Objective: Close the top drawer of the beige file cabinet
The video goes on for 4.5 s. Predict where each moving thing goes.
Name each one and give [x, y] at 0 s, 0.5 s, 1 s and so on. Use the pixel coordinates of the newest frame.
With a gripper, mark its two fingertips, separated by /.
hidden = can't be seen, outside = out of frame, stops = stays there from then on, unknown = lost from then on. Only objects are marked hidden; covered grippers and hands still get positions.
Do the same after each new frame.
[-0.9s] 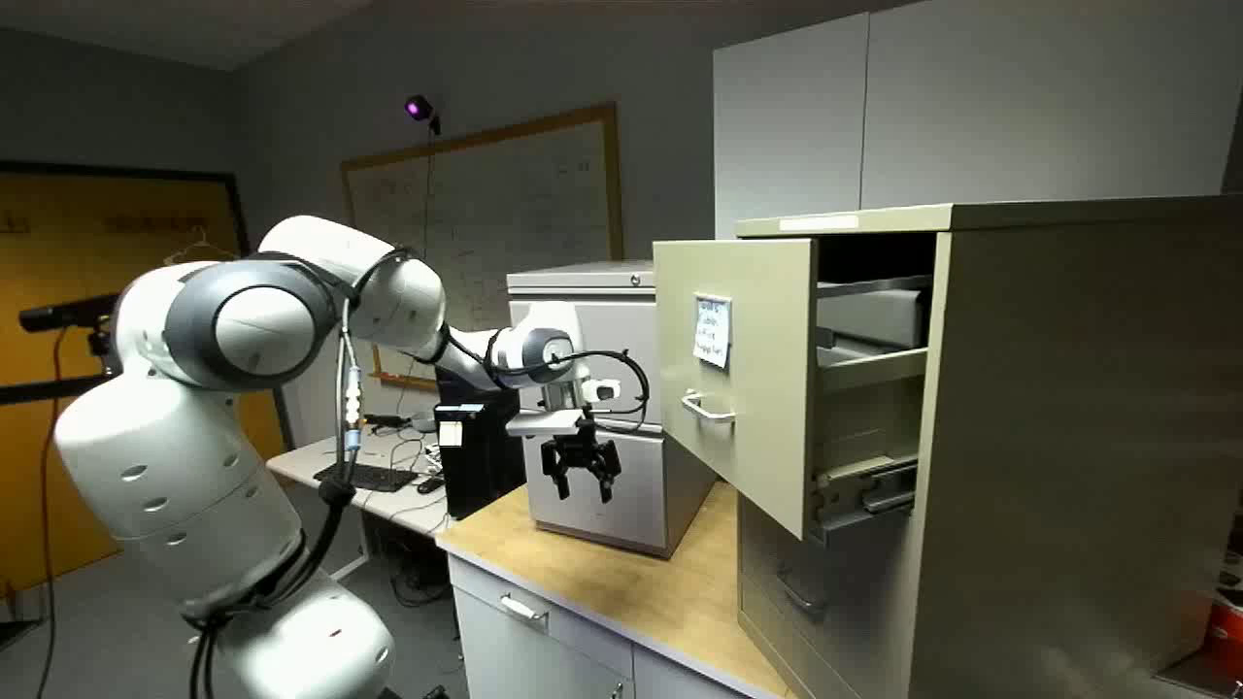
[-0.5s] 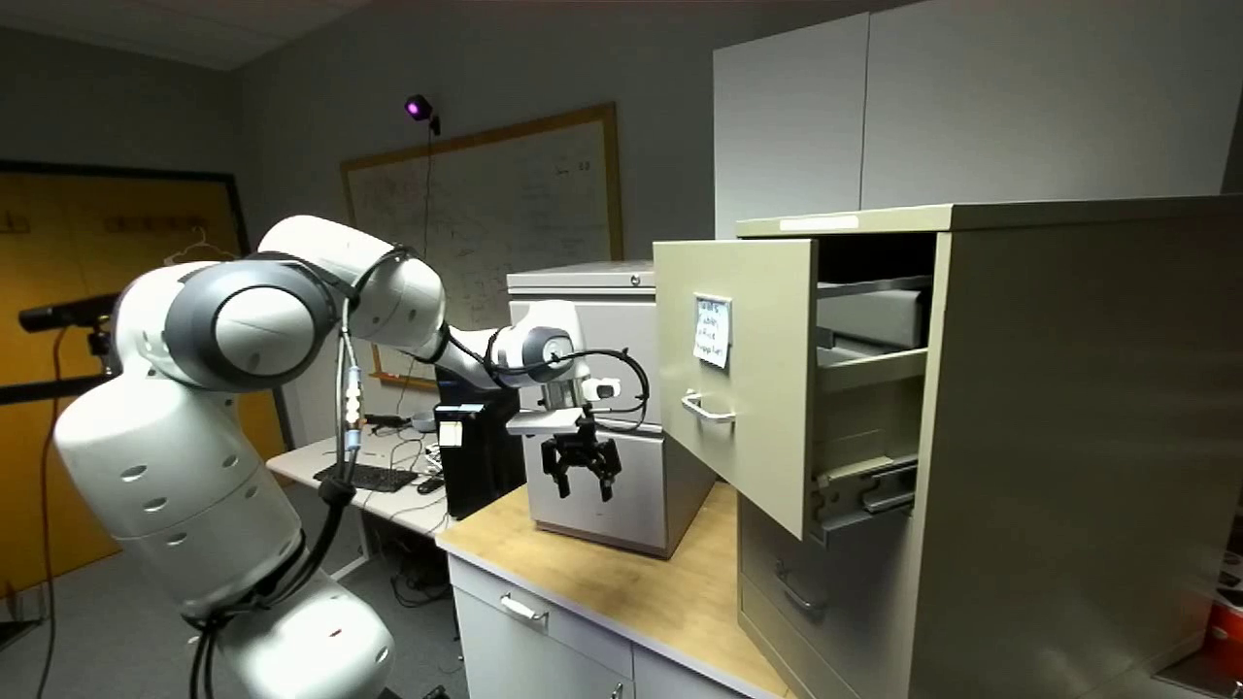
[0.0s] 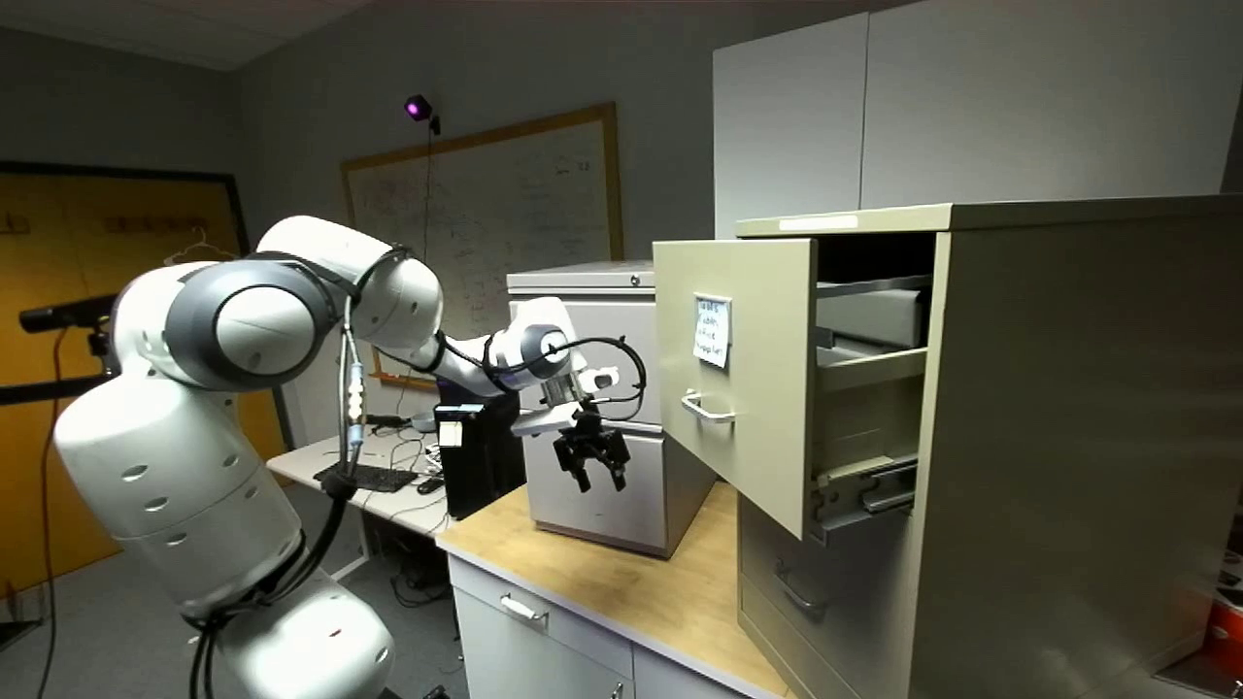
beige file cabinet drawer with paper label: [781, 377] [781, 377] [781, 377] [781, 377] [786, 375] [791, 374] [804, 369] [820, 363] [829, 359] [838, 358]
gripper: [621, 487]/[587, 489] [627, 453]/[617, 456] [630, 422]/[630, 422] [648, 419]/[648, 419] [666, 392]/[665, 392] [677, 381]/[677, 381] [710, 391]/[710, 391] [745, 406]/[745, 406] [758, 404]/[758, 404] [770, 407]/[770, 407]

